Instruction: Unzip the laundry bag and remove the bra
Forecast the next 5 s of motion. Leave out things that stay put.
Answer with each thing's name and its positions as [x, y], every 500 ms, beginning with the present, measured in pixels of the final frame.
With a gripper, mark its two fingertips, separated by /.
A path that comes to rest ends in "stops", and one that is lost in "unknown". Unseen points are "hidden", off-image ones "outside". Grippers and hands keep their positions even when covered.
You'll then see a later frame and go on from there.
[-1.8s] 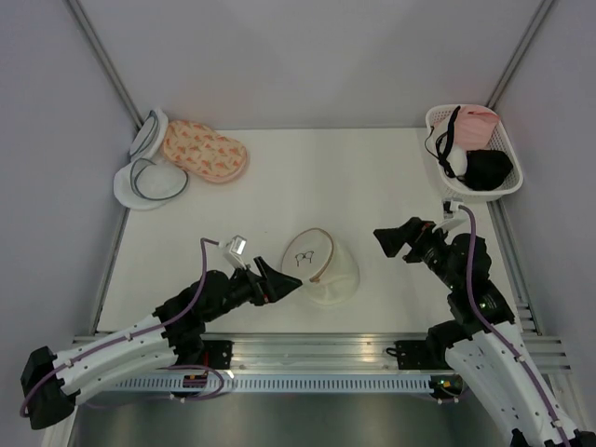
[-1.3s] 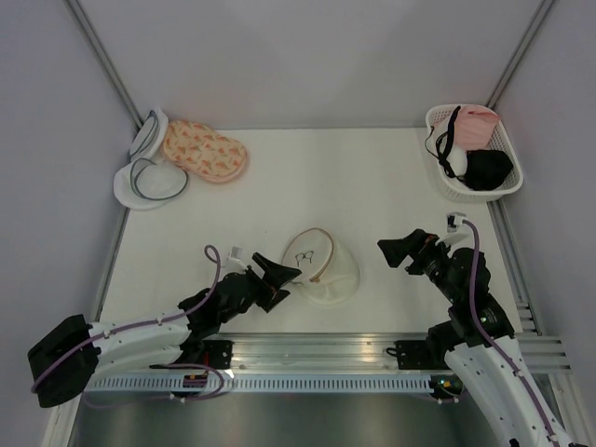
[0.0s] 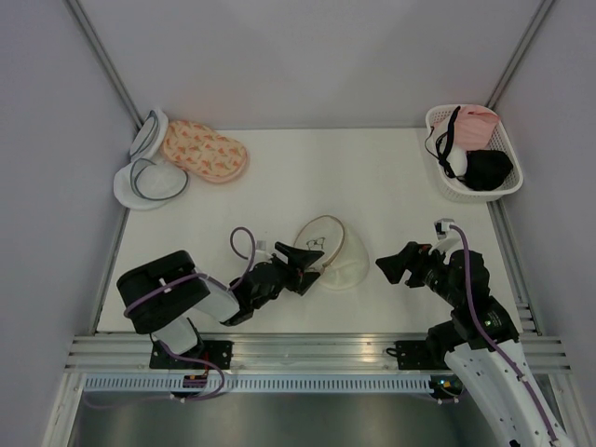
white mesh laundry bag: [331, 252] [329, 252] [337, 248] [339, 243] [333, 243] [326, 244] [318, 248] [317, 249] [315, 251] [314, 257] [322, 259]
robot's left gripper: [319, 272]/[323, 253] [316, 269]/[317, 256] [309, 256]/[309, 256] [333, 222]/[333, 222] [325, 238]/[325, 238] [315, 236]/[315, 236] [308, 242]/[308, 242] [308, 243]/[308, 243] [312, 248]/[312, 248] [301, 253]/[301, 253] [301, 269]/[301, 269]
robot's right gripper: [377, 260]/[398, 259] [379, 262]/[397, 261] [386, 263]/[386, 263] [372, 258]/[372, 258] [319, 281]/[335, 274] [313, 270]/[331, 266] [315, 263]/[323, 263] [307, 276]/[316, 274] [307, 275]/[319, 273] [331, 274]/[331, 274] [359, 274]/[359, 274]

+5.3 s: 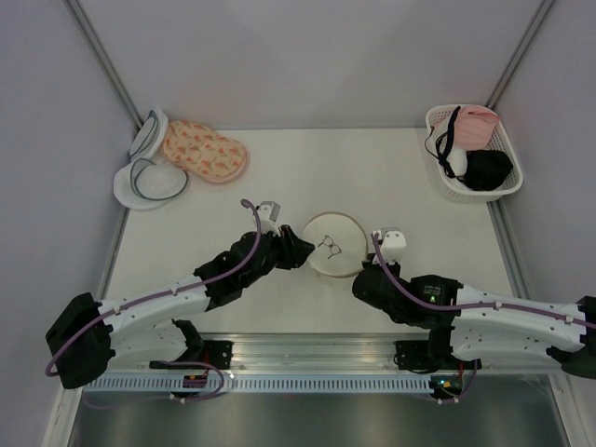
white mesh laundry bag: [335, 246] [335, 253] [331, 258] [324, 262] [336, 252] [342, 247] [334, 250] [328, 246] [335, 246] [345, 252] [345, 252]
robot's left gripper: [302, 245]/[313, 245] [294, 253]/[314, 248] [317, 272]/[325, 267] [309, 264]/[309, 264] [315, 241]/[315, 241] [301, 239]/[322, 232] [325, 263]/[325, 263] [315, 254]/[315, 254] [309, 221]/[327, 215] [307, 258]/[326, 250] [332, 260]/[332, 260]
robot's right gripper: [364, 273]/[364, 273] [337, 287]/[337, 287] [318, 285]/[318, 285] [355, 283]/[355, 283] [367, 268]/[367, 268] [335, 278]/[335, 278] [318, 282]/[318, 282] [361, 275]/[361, 275] [372, 259]/[372, 259] [339, 274]/[339, 274] [331, 280]/[331, 280]

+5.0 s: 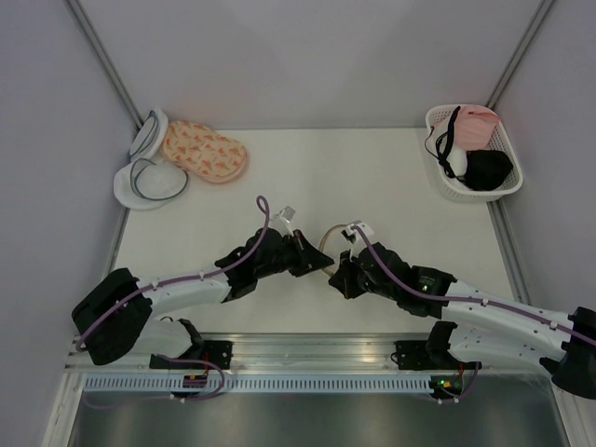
white mesh laundry bag: [345, 252] [334, 255] [330, 264] [333, 263] [335, 261] [335, 264] [336, 271] [340, 288] [337, 301] [334, 305] [331, 304]
pale green bra: hidden hidden hidden hidden hidden hidden [323, 277] [318, 278] [313, 281] [309, 283] [304, 283]
robot's left gripper: [332, 260]/[332, 260] [320, 258]/[326, 255] [286, 268]/[306, 257] [302, 261]/[316, 258] [314, 258]/[314, 258] [313, 262]/[313, 262] [309, 265]/[309, 265] [297, 270]/[297, 270] [297, 274]/[297, 274] stops
robot's right gripper: [331, 280]/[331, 280] [355, 276]/[355, 276] [368, 285]/[368, 285] [363, 287]/[363, 287] [349, 289]/[379, 285] [331, 278]/[363, 269] [339, 259]/[372, 255] [365, 252]/[399, 253] [324, 275]/[345, 271] [309, 274]/[323, 273] [292, 282]/[302, 281]

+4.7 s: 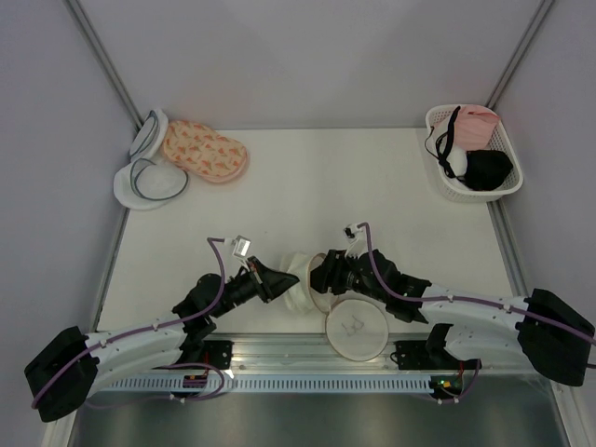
pale green bra: [307, 283] [302, 283] [301, 282] [308, 283] [308, 283] [304, 284] [303, 285] [310, 288] [314, 289] [318, 288] [326, 284]
robot's left gripper: [299, 276]/[299, 276] [300, 275]/[300, 275] [289, 272]/[294, 275] [276, 274]/[290, 274] [267, 277]/[283, 273] [264, 277]/[279, 272] [262, 277]/[275, 272] [261, 278]/[274, 273] [269, 273]/[283, 268] [279, 259]/[284, 256] [287, 265]/[291, 262]
robot's right gripper: [302, 278]/[313, 277] [287, 287]/[287, 287] [304, 282]/[304, 282] [326, 283]/[326, 283] [301, 281]/[308, 279] [291, 277]/[307, 272] [297, 274]/[297, 274] [307, 279]/[307, 279] [312, 282]/[312, 282] [323, 280]/[323, 280] [329, 273]/[329, 273]

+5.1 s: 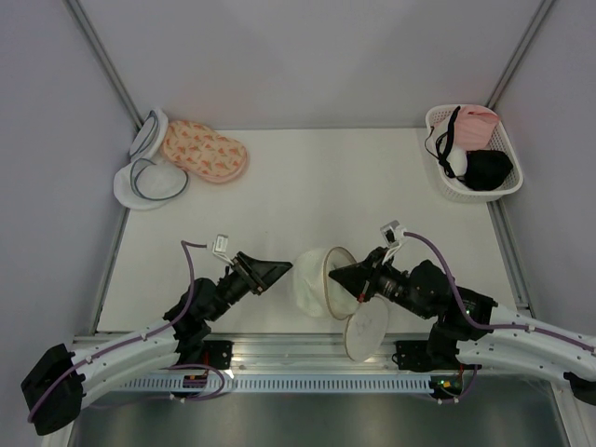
white mesh laundry bag: [341, 300] [345, 298] [347, 297] [351, 295] [346, 293] [335, 284] [324, 281] [331, 288] stops
pale green bra: [327, 283] [329, 282] [331, 282] [336, 282] [330, 279] [336, 275] [363, 253] [399, 228] [406, 193] [444, 149] [472, 127]
robot's left gripper: [288, 265]/[291, 263] [290, 265]/[290, 265] [287, 266]/[290, 263] [299, 281]/[301, 280] [301, 275]/[302, 275] [290, 270]/[290, 270] [266, 274]/[266, 274] [255, 288]/[276, 279] [251, 275]/[273, 269] stops
robot's right gripper: [331, 272]/[331, 272] [333, 270]/[333, 270] [334, 270]/[334, 270] [332, 270]/[332, 270] [331, 270]/[331, 270] [348, 265]/[348, 265] [392, 247]/[392, 247] [417, 219]/[417, 219] [423, 169]/[423, 169] [477, 105]/[477, 105] [492, 108]/[492, 108]

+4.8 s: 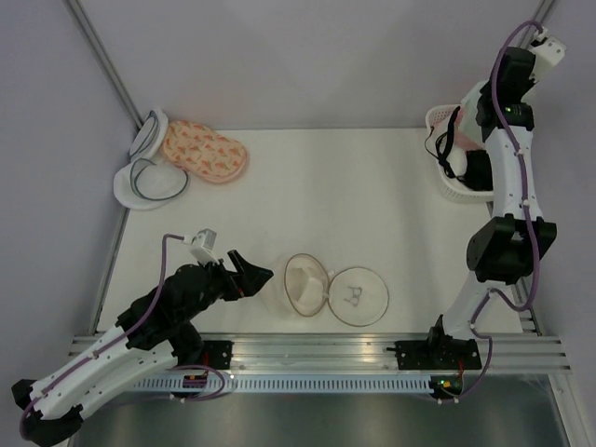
white mesh laundry bag: [329, 289] [329, 289] [329, 289] [329, 289] [329, 289] [325, 287] [322, 283] [327, 273] [322, 262] [322, 269] [317, 272]
pale green bra: [475, 116] [467, 149] stops
robot's left gripper: [249, 275]/[271, 271] [247, 280]/[269, 276] [244, 277]/[265, 274] [243, 276]/[262, 273] [240, 280]/[257, 277] [240, 283]/[258, 280] [240, 285]/[257, 281] [234, 285]/[252, 281] [222, 284]/[240, 278] [214, 286]/[233, 278] [239, 281]/[256, 277]
robot's right gripper: [507, 87]/[507, 87] [467, 155]/[467, 155] [464, 103]/[493, 123] [376, 245]/[407, 255] [366, 297]/[395, 308] [373, 297]/[386, 304] [381, 300]/[381, 300] [397, 246]/[397, 246] [338, 227]/[338, 227] [300, 278]/[311, 268] [305, 275]/[339, 257]

